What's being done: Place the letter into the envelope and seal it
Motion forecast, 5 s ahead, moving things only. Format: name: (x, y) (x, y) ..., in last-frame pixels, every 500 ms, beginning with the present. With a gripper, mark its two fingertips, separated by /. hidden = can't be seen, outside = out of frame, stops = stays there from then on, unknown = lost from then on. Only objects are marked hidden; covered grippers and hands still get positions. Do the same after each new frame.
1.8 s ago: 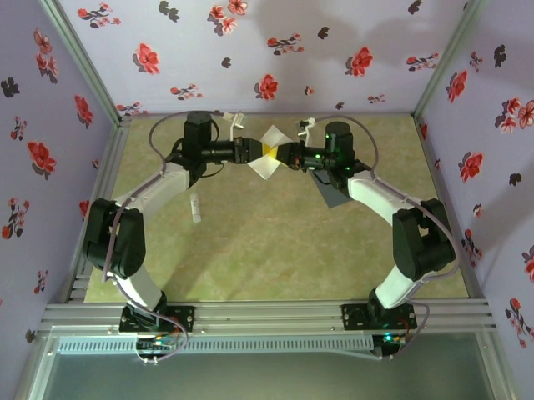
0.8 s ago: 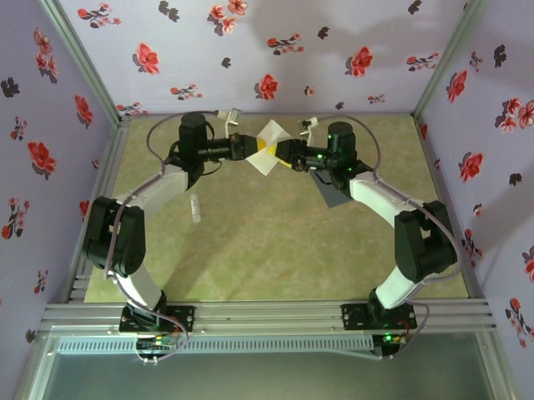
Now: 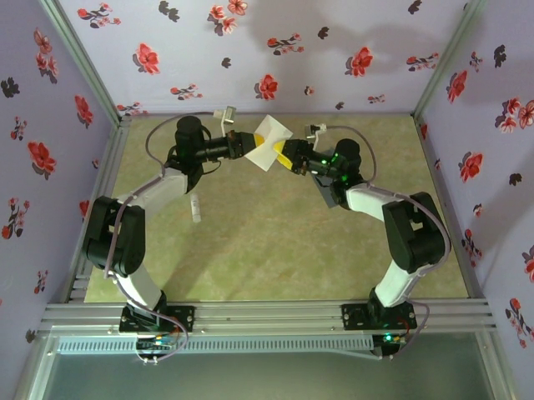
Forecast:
folded white letter: (268, 143) (268, 142) (265, 145) (258, 153) (252, 162) (251, 159) (251, 155) (252, 151) (251, 152) (253, 153) (252, 166)
robot's left gripper: (263, 140)/(263, 140) (263, 138)/(263, 138) (261, 139)/(263, 138) (244, 142)/(251, 141) (247, 153)/(252, 154) (251, 155)/(251, 155) (248, 142)/(249, 142) (249, 141)/(249, 141) (249, 142)/(249, 142) (242, 140)/(249, 137) (228, 145)/(241, 139)
robot's right gripper: (274, 148)/(275, 154) (265, 149)/(265, 156) (265, 150)/(265, 150) (266, 158)/(266, 158) (256, 170)/(256, 170) (253, 174)/(254, 175) (252, 170)/(253, 172) (257, 169)/(258, 171) (257, 169)/(258, 169) (259, 169)/(259, 169) (263, 174)/(263, 174)

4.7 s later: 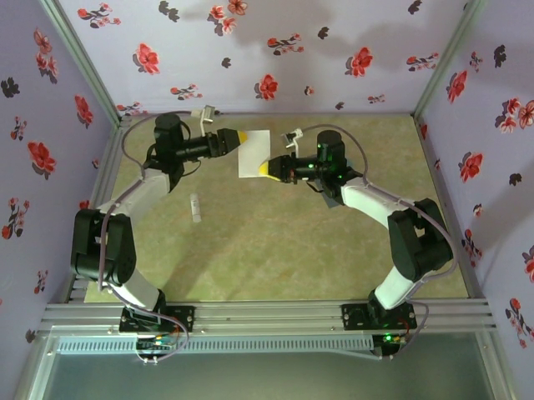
folded white letter: (255, 154) (250, 173) (246, 190) stops
grey-blue envelope: (332, 177) (332, 177) (332, 177) (332, 177) (332, 177) (332, 177) (332, 177) (332, 177) (332, 177) (332, 175) (320, 180)
robot's left gripper: (238, 140)/(246, 136) (217, 146)/(235, 141) (207, 154)/(228, 148) (198, 161)/(221, 154) (191, 144)/(216, 135) (190, 147)/(215, 141) (192, 151)/(219, 147) (200, 155)/(227, 152) (202, 155)/(229, 152) stops
robot's right gripper: (260, 170)/(260, 170) (263, 183)/(263, 183) (247, 200)/(247, 200) (244, 200)/(248, 204) (244, 198)/(261, 209) (256, 184)/(281, 193) (326, 160)/(352, 167) (344, 171)/(365, 174) (345, 171)/(358, 172) (347, 173)/(348, 173) (337, 173)/(337, 173)

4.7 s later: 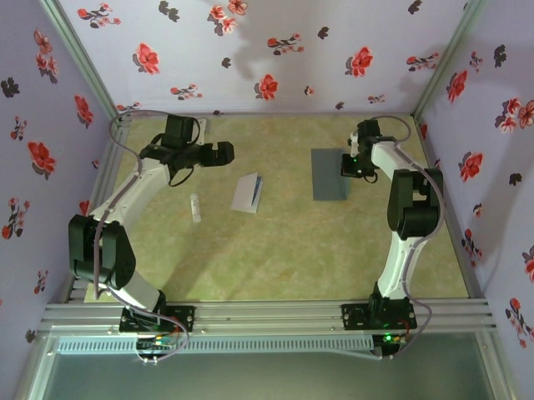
grey-blue envelope: (331, 174) (313, 184) (295, 194) (289, 197) stops
robot's left gripper: (204, 155)/(230, 152) (207, 157)/(233, 154) (208, 158)/(234, 156) (208, 158)/(234, 156) (209, 159)/(235, 156) (200, 152)/(226, 150) (165, 144)/(190, 136) (162, 142)/(181, 128) (164, 143)/(182, 128) (176, 144)/(194, 131) (180, 145)/(198, 133)
robot's right gripper: (346, 174)/(347, 174) (328, 183)/(328, 183) (312, 195)/(312, 195) (306, 198)/(306, 198) (299, 195)/(311, 198) (292, 166)/(318, 174) (264, 164)/(286, 175) (245, 183)/(265, 195) (240, 184)/(255, 194) (244, 189)/(247, 191) (244, 185)/(244, 185)

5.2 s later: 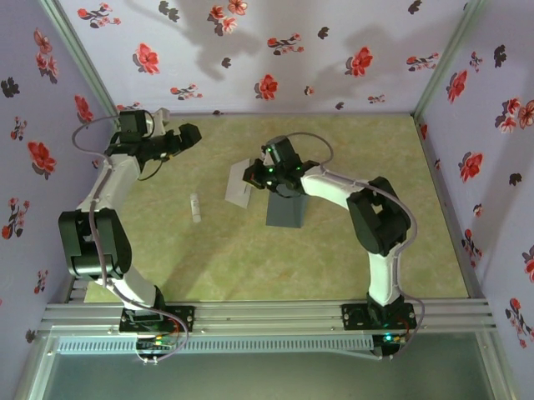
folded white letter: (239, 183) (235, 169) (231, 154) (230, 153) (229, 152) (231, 150) (233, 148) (234, 146) (235, 145) (235, 146) (248, 149)
robot's left gripper: (182, 147)/(201, 135) (204, 151)/(221, 143) (219, 148)/(228, 141) (224, 144)/(228, 141) (226, 142)/(227, 142) (228, 140)/(228, 140) (230, 135)/(230, 135) stops
robot's right gripper: (244, 179)/(244, 179) (244, 157)/(244, 157) (239, 153)/(239, 153) (238, 156)/(238, 156) (237, 156)/(238, 156) (241, 152)/(254, 163) (237, 155)/(246, 163) (235, 156)/(239, 161) (239, 152)/(241, 154) (240, 153)/(240, 153) (243, 156)/(243, 157)

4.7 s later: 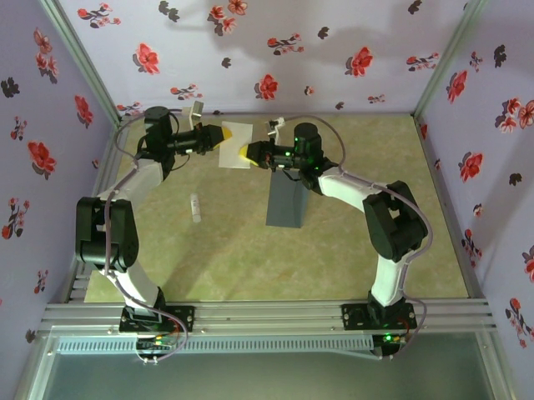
folded white letter: (235, 146) (256, 151) (282, 160) (297, 178) (301, 188) (304, 192) (305, 197) stops
robot's left gripper: (231, 135)/(232, 134) (228, 144)/(234, 136) (227, 154)/(245, 151) (263, 189)/(264, 189) (272, 193)/(273, 193) (274, 197)/(274, 197) (276, 199)/(277, 199) stops
robot's right gripper: (240, 154)/(240, 154) (247, 155)/(247, 155) (283, 166)/(284, 166) (299, 184)/(299, 184) (303, 192)/(303, 192) (306, 195)/(306, 195) (309, 200)/(309, 200) (315, 204)/(315, 204) stops

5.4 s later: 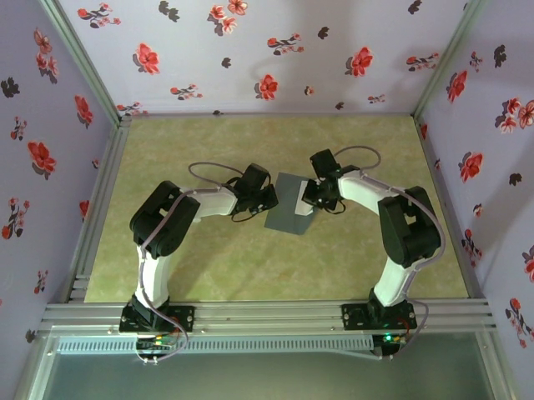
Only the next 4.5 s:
robot's right gripper: (311, 202)/(311, 203) (313, 207)/(313, 207) (305, 208)/(305, 208) (302, 207)/(302, 207) (298, 208)/(298, 208) (302, 203)/(307, 205) (307, 205)/(307, 205) stops

